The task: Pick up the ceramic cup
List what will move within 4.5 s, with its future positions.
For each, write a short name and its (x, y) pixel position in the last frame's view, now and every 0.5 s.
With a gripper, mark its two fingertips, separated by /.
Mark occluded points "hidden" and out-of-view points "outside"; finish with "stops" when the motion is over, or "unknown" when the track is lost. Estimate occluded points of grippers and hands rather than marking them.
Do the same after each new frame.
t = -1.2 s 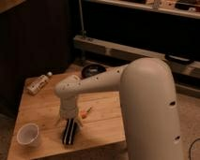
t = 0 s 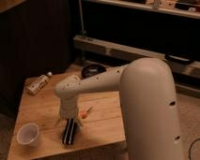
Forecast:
white cup: (29, 136) (29, 136) (29, 136) (29, 136) (29, 136) (29, 136) (29, 136) (29, 136) (30, 135) (30, 131)
robot's right gripper: (79, 125)/(55, 126) (79, 125)/(55, 126) (74, 121)/(49, 125) (71, 118)/(45, 122) (71, 118)/(45, 123) (58, 122)/(31, 131) (55, 125)/(27, 135) (51, 131)/(28, 140) (42, 137)/(36, 140) (39, 132)/(38, 133)

